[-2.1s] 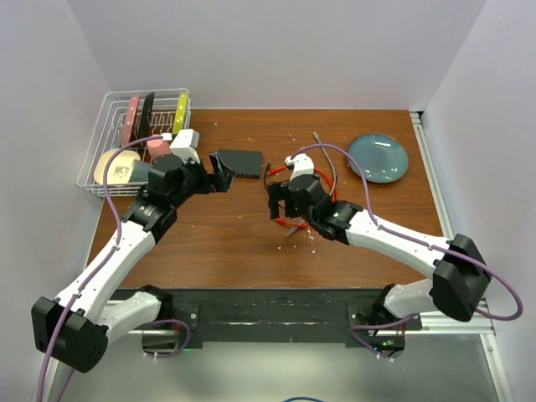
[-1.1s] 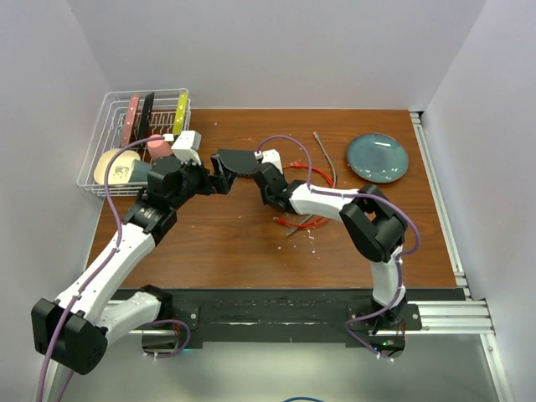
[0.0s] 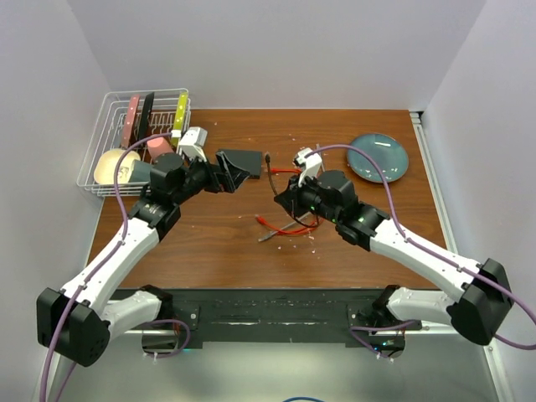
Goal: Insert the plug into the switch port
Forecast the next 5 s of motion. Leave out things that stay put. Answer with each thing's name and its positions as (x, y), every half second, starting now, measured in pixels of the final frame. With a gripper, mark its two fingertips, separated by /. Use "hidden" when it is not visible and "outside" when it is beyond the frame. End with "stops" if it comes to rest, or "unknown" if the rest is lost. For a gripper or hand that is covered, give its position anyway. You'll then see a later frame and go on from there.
black ethernet cable: (294, 198) (289, 207) (285, 210) (280, 211) (276, 211) (276, 210) (278, 213) (279, 219) stops
robot's left gripper: (225, 168)/(248, 171) (248, 175)/(262, 177) (254, 178)/(264, 179) (255, 176)/(257, 176) (253, 174)/(254, 174) (250, 172)/(257, 175) (232, 163)/(248, 170) (242, 167)/(255, 173) (246, 167)/(255, 173) (248, 170)/(255, 174) (255, 174)/(255, 174)
robot's right gripper: (276, 198)/(276, 198) (269, 209)/(269, 209) (263, 219)/(263, 219) (260, 224)/(262, 222) (239, 218)/(253, 206) (239, 210)/(239, 210) (246, 213)/(246, 213) (248, 222)/(248, 222) (248, 224)/(248, 224) (248, 217)/(248, 217) (245, 218)/(245, 218)

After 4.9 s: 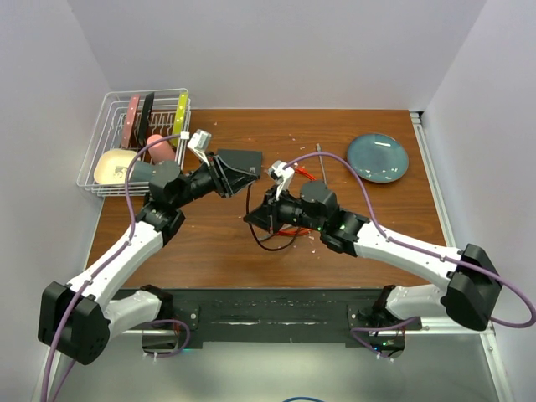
black network switch: (238, 163) (238, 163) (238, 163) (238, 163) (238, 163) (238, 163) (238, 163) (238, 163) (238, 163) (238, 163) (237, 176)
black ethernet cable: (277, 219) (276, 214) (277, 221) (280, 231) (279, 230) (276, 235) (282, 231) (304, 228) (315, 222) (315, 213) (320, 221)
robot's left gripper: (253, 173)/(256, 175) (254, 173)/(254, 174) (251, 185)/(251, 187) (248, 190)/(248, 191) (248, 189)/(248, 191) (247, 188)/(247, 189) (216, 159)/(231, 177) (204, 157)/(231, 156) (218, 163)/(243, 162) (224, 136)/(247, 135) (234, 154)/(255, 155)
robot's right gripper: (245, 218)/(245, 218) (242, 220)/(254, 208) (246, 211)/(253, 195) (241, 210)/(245, 200) (241, 210)/(243, 202) (237, 203)/(237, 203) (243, 200)/(243, 200) (263, 186)/(263, 186) (282, 175)/(282, 175) (275, 184)/(275, 184) (281, 194)/(281, 194)

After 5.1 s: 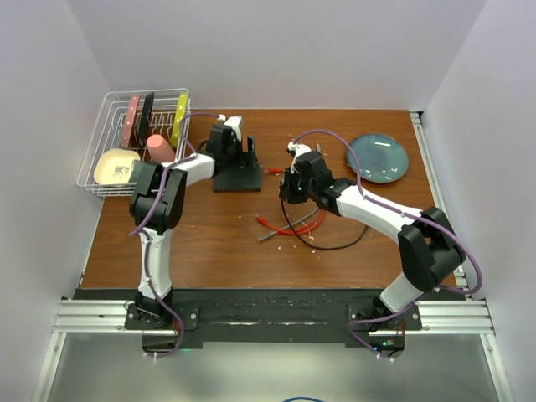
black network switch: (237, 178) (236, 198) (234, 208) stops
black ethernet cable: (321, 223) (319, 227) (304, 236) (291, 246) (291, 247) (290, 248) (289, 246) (289, 247) (289, 248) (289, 252) (293, 254)
robot's left gripper: (234, 159)/(256, 160) (229, 180)/(250, 179) (211, 203)/(235, 200) (222, 206)/(239, 208) (229, 215)/(243, 218) (247, 222)/(248, 222) (241, 217)/(242, 217) (242, 218)/(242, 218) (242, 219)/(242, 219) (242, 219)/(243, 220) (230, 211)/(248, 214)
robot's right gripper: (282, 196)/(282, 196) (279, 204)/(279, 204) (261, 223)/(261, 223) (251, 235)/(251, 235) (250, 236)/(250, 236) (246, 237)/(246, 237) (245, 240)/(254, 233) (238, 238)/(245, 231) (239, 237)/(243, 233) (241, 235)/(241, 235) (248, 231)/(248, 231)

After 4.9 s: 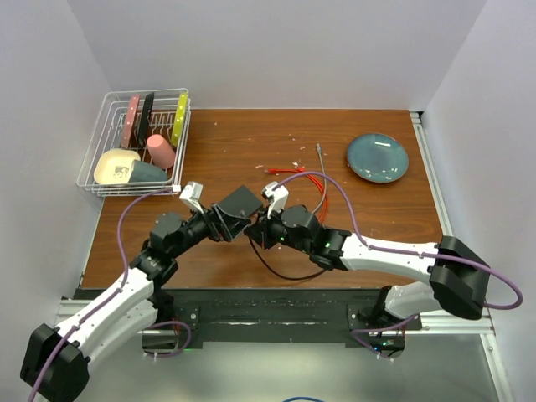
black ethernet cable: (291, 254) (303, 259) (302, 259) (288, 253) (287, 252) (287, 250) stops
robot's left gripper: (233, 215)/(249, 218) (212, 194)/(238, 196) (209, 204)/(232, 201) (207, 204)/(229, 201) (211, 205)/(229, 203) stops
robot's right gripper: (246, 231)/(246, 231) (260, 241)/(260, 241) (256, 252)/(256, 252) (242, 250)/(242, 250) (248, 249)/(248, 249) stops

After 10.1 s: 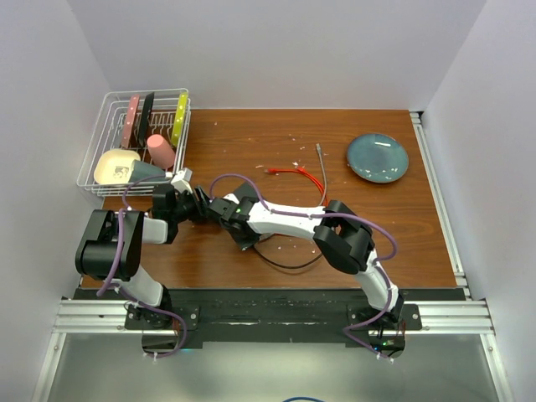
black ethernet cable: (286, 245) (286, 244) (286, 243) (286, 240) (286, 234) (286, 228) stops
robot's right gripper: (251, 244)/(252, 244) (249, 243)/(250, 243) (249, 241)/(249, 241) (248, 240)/(248, 240) (250, 234)/(250, 234) (249, 230)/(249, 230) stops

